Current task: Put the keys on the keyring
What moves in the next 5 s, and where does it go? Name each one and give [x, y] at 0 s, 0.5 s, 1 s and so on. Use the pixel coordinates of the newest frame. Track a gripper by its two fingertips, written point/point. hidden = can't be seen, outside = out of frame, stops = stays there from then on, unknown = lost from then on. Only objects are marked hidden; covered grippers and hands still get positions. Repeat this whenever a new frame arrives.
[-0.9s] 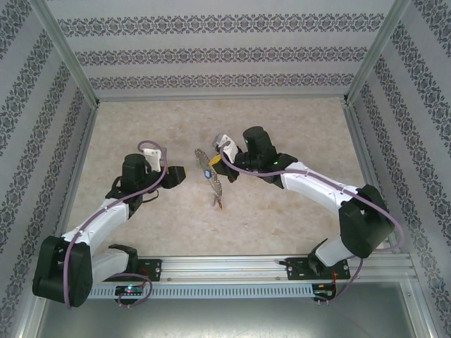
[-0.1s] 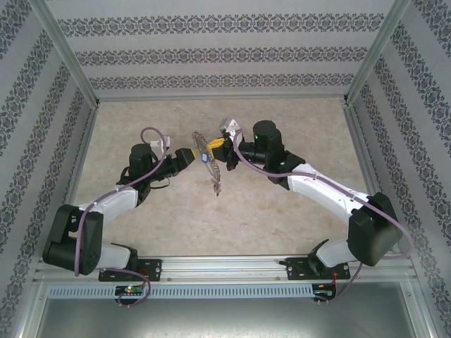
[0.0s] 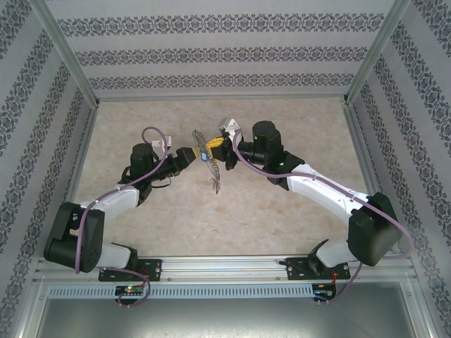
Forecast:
metal keyring plate with tagged keys: [207, 159] [207, 151] [207, 149] [205, 149] [195, 150] [181, 151] [174, 152] [180, 152] [185, 152] [191, 176] [199, 188]
robot's left gripper: [191, 160]/[199, 154] [198, 160]/[204, 153] [205, 153]/[208, 145] [206, 150]/[208, 146] [203, 152]/[204, 151] [182, 148]/[184, 148] [150, 140]/[153, 142] [158, 121]/[158, 125] [174, 123]/[174, 126] [191, 162]/[192, 165] [202, 178]/[202, 180]
robot's right gripper: [207, 146]/[207, 146] [207, 136]/[207, 136] [203, 137]/[203, 137] [203, 136]/[203, 136] [202, 142]/[203, 140] [215, 161]/[219, 150] [225, 164]/[230, 153] [233, 160]/[242, 149] [234, 163]/[251, 145] [241, 163]/[259, 146] [242, 164]/[261, 149]

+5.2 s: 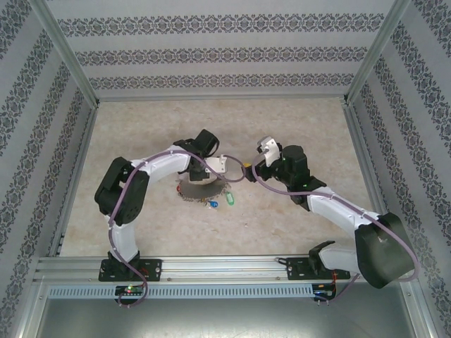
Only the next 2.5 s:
robot's left gripper: [202, 170]/[203, 173] [204, 153]/[206, 164] [164, 141]/[186, 158] [135, 168]/[159, 170] [135, 160]/[159, 161] [135, 158]/[159, 159]
robot's right gripper: [244, 163]/[263, 149] [268, 155]/[292, 149] [287, 155]/[314, 152] [290, 167]/[315, 166] [292, 156]/[316, 157] [291, 154]/[315, 154]

